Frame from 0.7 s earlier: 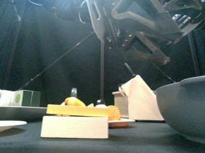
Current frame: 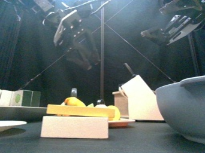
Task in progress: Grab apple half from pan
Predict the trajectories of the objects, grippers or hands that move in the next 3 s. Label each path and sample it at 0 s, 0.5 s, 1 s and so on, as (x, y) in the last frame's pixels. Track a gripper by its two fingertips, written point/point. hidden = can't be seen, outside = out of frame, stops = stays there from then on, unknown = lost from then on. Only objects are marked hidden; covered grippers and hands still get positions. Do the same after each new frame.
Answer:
left gripper: (98, 62)/(89, 68) (61, 87)/(49, 83) (39, 103)/(25, 99) (39, 110)/(23, 106) (41, 111)/(25, 108) (42, 112)/(28, 109) (43, 113)/(29, 111)
right gripper: (160, 11)/(141, 34) (160, 12)/(141, 35) (160, 13)/(141, 36) (157, 20)/(139, 42) stops

